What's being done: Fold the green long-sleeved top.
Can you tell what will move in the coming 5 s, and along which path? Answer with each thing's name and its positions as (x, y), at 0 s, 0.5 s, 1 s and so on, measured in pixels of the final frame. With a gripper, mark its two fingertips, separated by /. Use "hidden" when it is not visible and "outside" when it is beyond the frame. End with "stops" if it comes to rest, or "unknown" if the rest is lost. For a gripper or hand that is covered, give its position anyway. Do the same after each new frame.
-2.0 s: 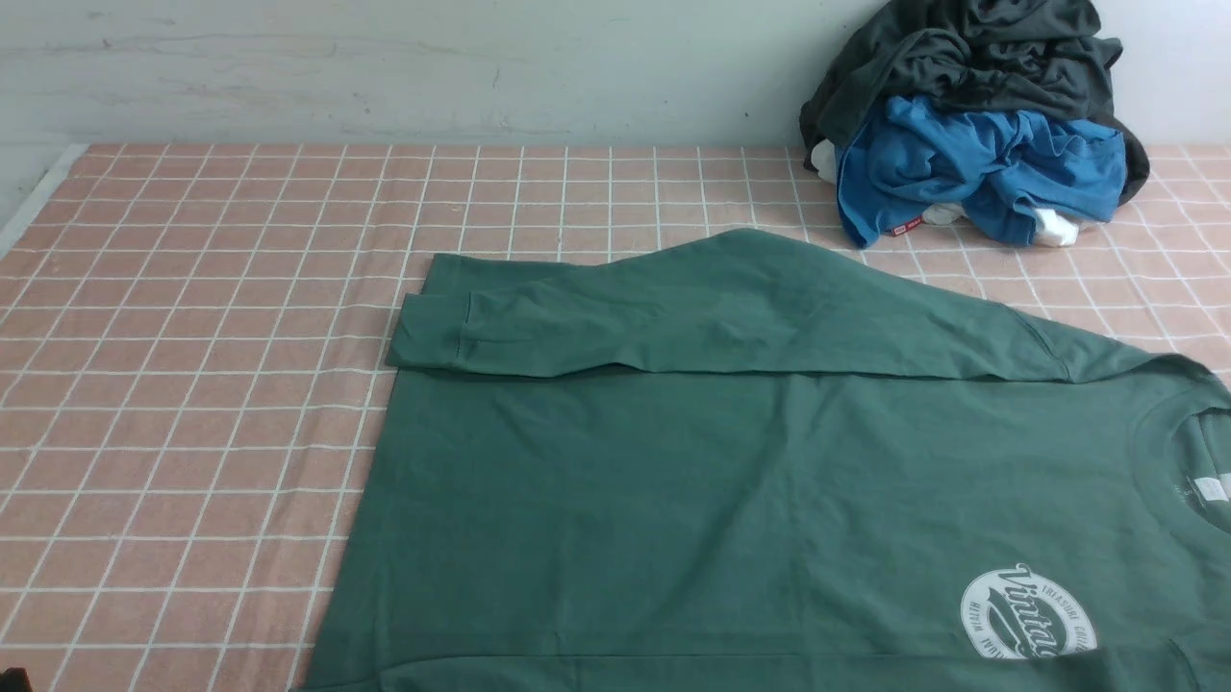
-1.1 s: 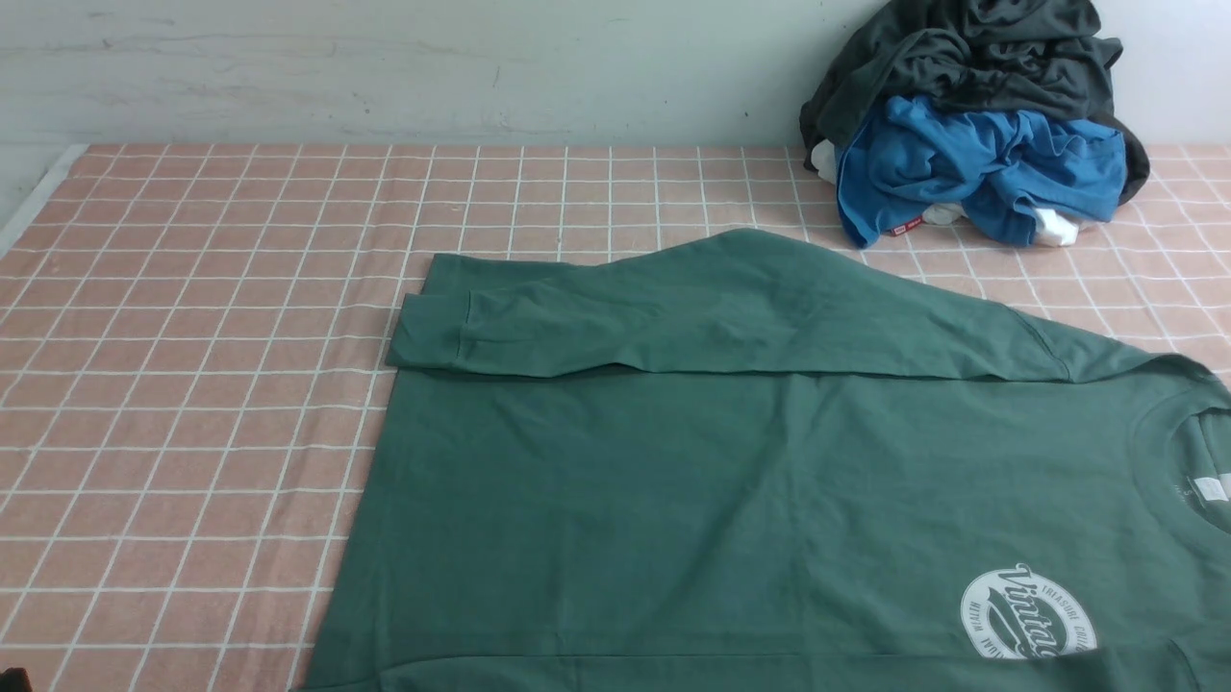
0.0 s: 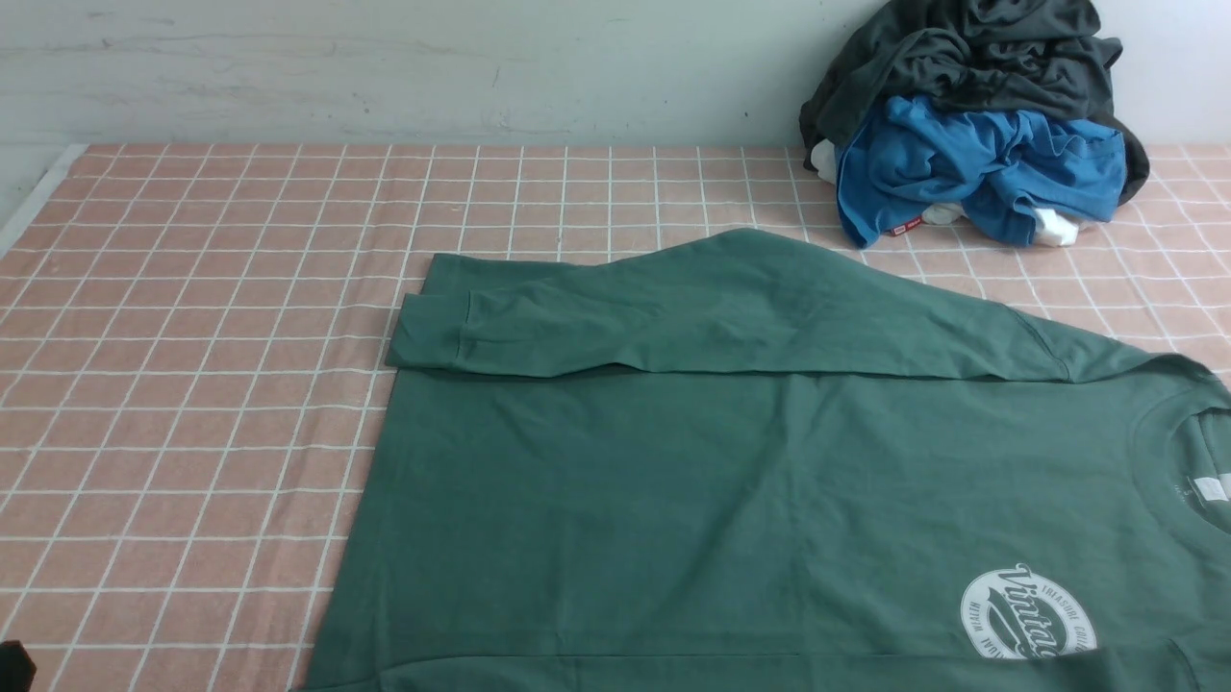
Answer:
robot's left gripper: (22, 673)/(26, 672) (65, 637)/(66, 635) outside (24, 596)/(29, 597) outside (373, 680)/outside (406, 684)/outside (425, 677)/(427, 679) (506, 384)/(508, 386) (459, 418)/(471, 428) (427, 299)/(492, 336)
robot's right gripper: outside outside outside outside outside (1083, 668)/(1083, 668) (1070, 670)/(1070, 670) (1065, 671)/(1065, 671) (1108, 661)/(1108, 661) (1114, 660)/(1114, 660) (1159, 590)/(1159, 590)

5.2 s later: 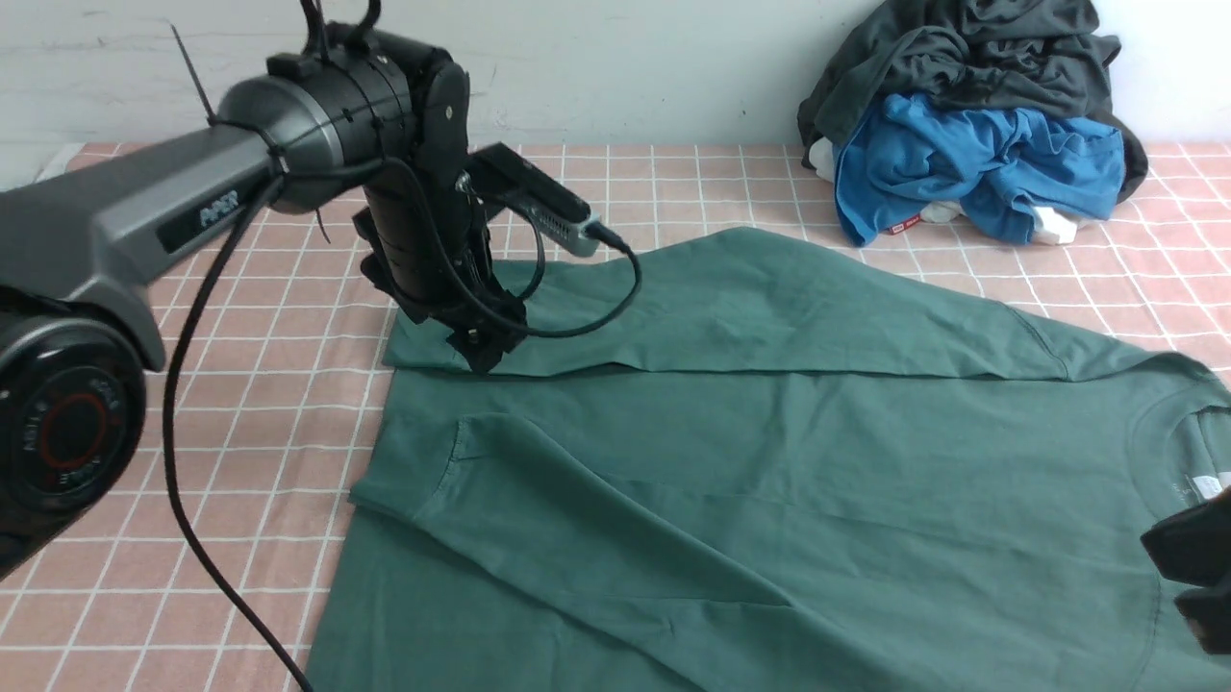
robot's left gripper: (440, 323)/(495, 366) (469, 334)/(513, 380) (489, 358)/(495, 363) (491, 353)/(492, 353) (463, 533)/(464, 534) (517, 590)/(535, 604) (469, 506)/(494, 528) (399, 554)/(451, 584) (423, 572)/(428, 575) (368, 538)/(386, 550) (308, 549)/(350, 594)
robot's right gripper: (1163, 554)/(1163, 554) (1158, 545)/(1158, 545) (1157, 545)/(1157, 545) (1157, 507)/(1157, 507) (1146, 510)/(1146, 510) (1150, 536)/(1150, 536) (1156, 539)/(1156, 539) (1148, 496)/(1148, 496) (1157, 492)/(1157, 492) (1161, 504)/(1161, 504) (1129, 542)/(1129, 542)

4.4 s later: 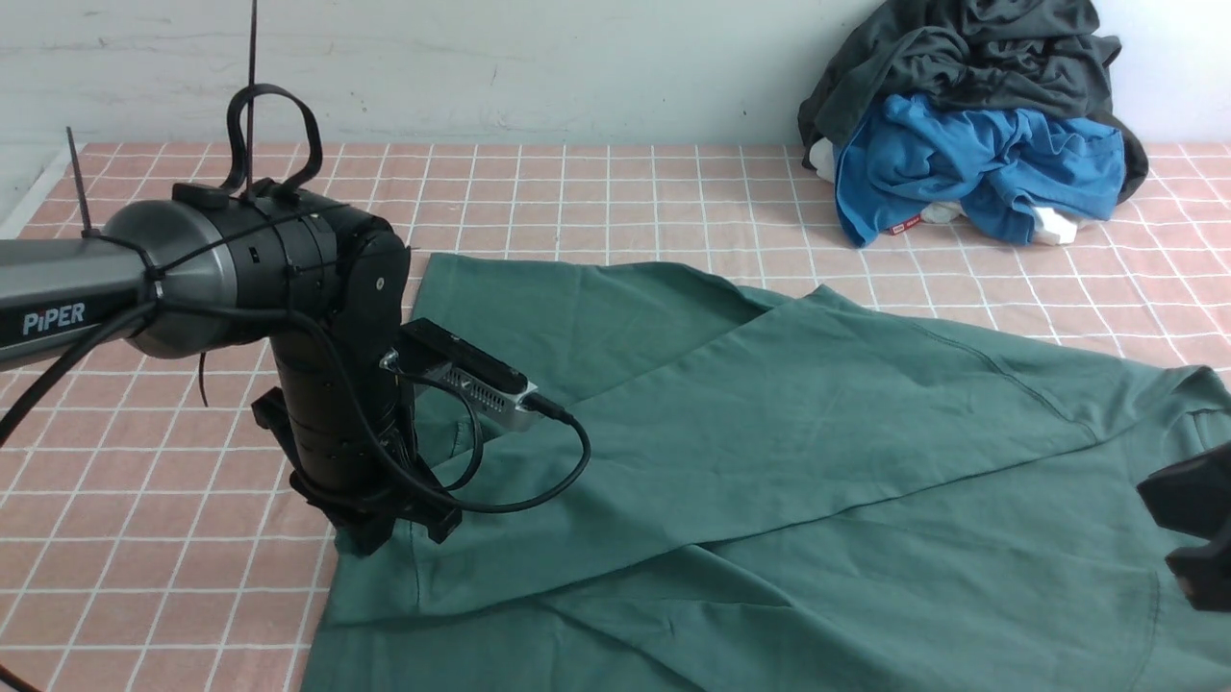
green long-sleeved top: (766, 506) (766, 506) (766, 506) (766, 506) (766, 506) (764, 506) (739, 516) (705, 529) (704, 531) (704, 531) (692, 526)
robot's left gripper: (371, 544)/(380, 550) (316, 524)/(366, 564) outside outside outside outside outside outside outside outside outside
robot's right gripper: (1159, 497)/(1159, 497) (1142, 527)/(1142, 527) (1099, 556)/(1099, 556) (1097, 551)/(1097, 551) (1097, 551)/(1097, 551) (1098, 550)/(1098, 550) (1088, 641)/(1109, 596) (998, 671)/(1025, 608) outside outside/(1085, 690) outside/(1090, 690)

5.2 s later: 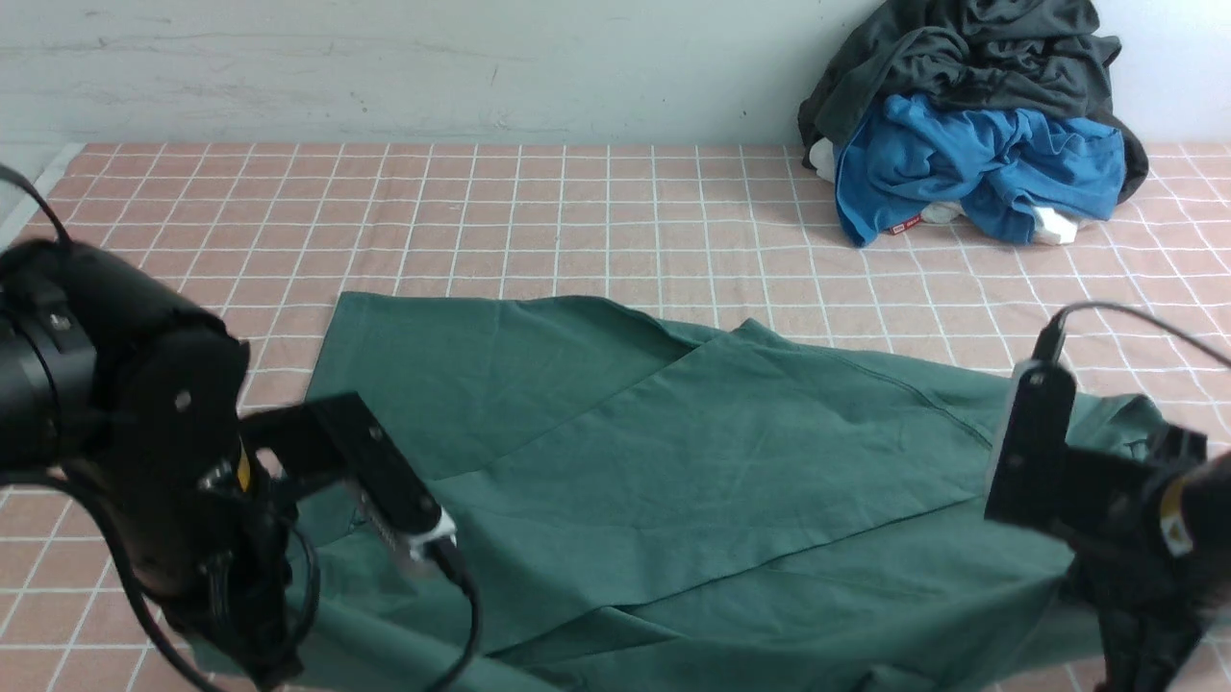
green long-sleeved top: (685, 523) (697, 486) (710, 450) (719, 421) stops
robot's left gripper: (244, 631)/(246, 634) (299, 333)/(301, 335) (343, 288)/(345, 290) (335, 302)/(366, 323) (339, 249)/(381, 267) (388, 264)/(388, 264) (419, 317)/(419, 317) (363, 409)/(363, 409) (347, 498)/(347, 498) stops
robot's right gripper: (1084, 595)/(1084, 592) (1027, 361)/(1028, 359) (977, 334)/(979, 333) (944, 324)/(981, 306) (748, 367)/(782, 348) (670, 326)/(690, 322) (759, 205)/(779, 200) (953, 251)/(976, 241) (1080, 453)/(1108, 451) (1153, 455)/(1229, 458) (1107, 451)/(1187, 470)

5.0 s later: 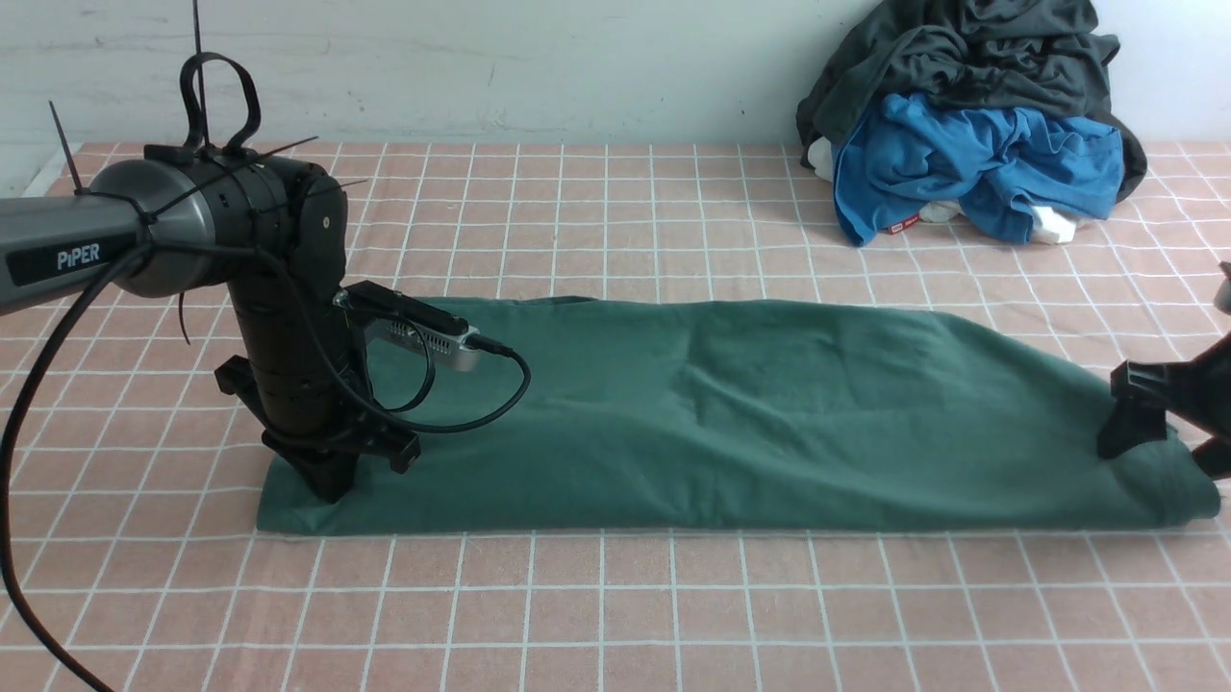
green long-sleeved top: (719, 419) (732, 420) (774, 418) (861, 409) (789, 414) (716, 420) (673, 423) stops
robot's left gripper: (341, 499)/(341, 499) (340, 499)/(340, 499) (330, 482)/(330, 482) (285, 357)/(285, 357) (177, 285)/(177, 285) (178, 282)/(178, 282) (283, 326)/(283, 326) (318, 357)/(318, 357) (466, 394)/(466, 394) (457, 486)/(457, 486) (378, 316)/(378, 316)
robot's right gripper: (1107, 451)/(1187, 470) (1046, 447)/(1095, 449) outside (1181, 226)/(1191, 223) (675, 217)/(682, 213) (502, 359)/(538, 351) (693, 356)/(749, 332) (602, 442)/(650, 403) (782, 386)/(826, 363) (805, 467)/(827, 455) (829, 275)/(855, 262)

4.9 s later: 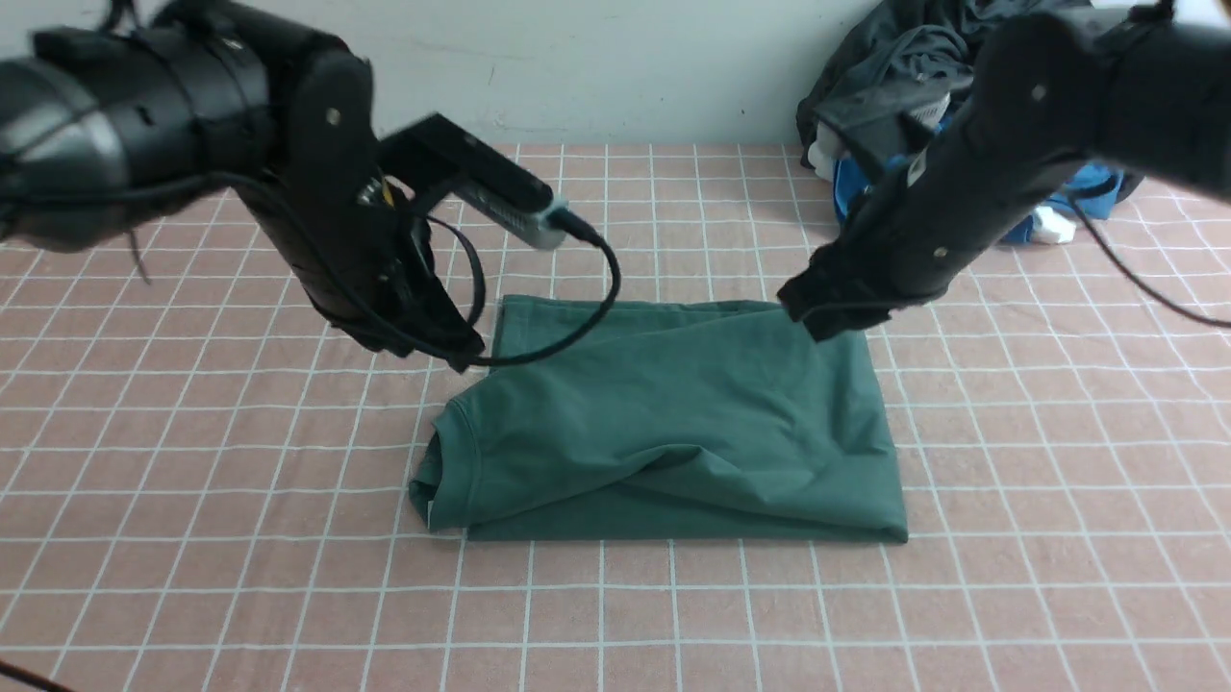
robot's left gripper: (417, 354)/(417, 354) (143, 442)/(144, 443) outside outside stops
robot's right gripper: (810, 327)/(834, 315) (939, 211)/(972, 196) (1120, 275)/(1157, 249) outside outside (1217, 330)/(1217, 330) outside outside outside stops

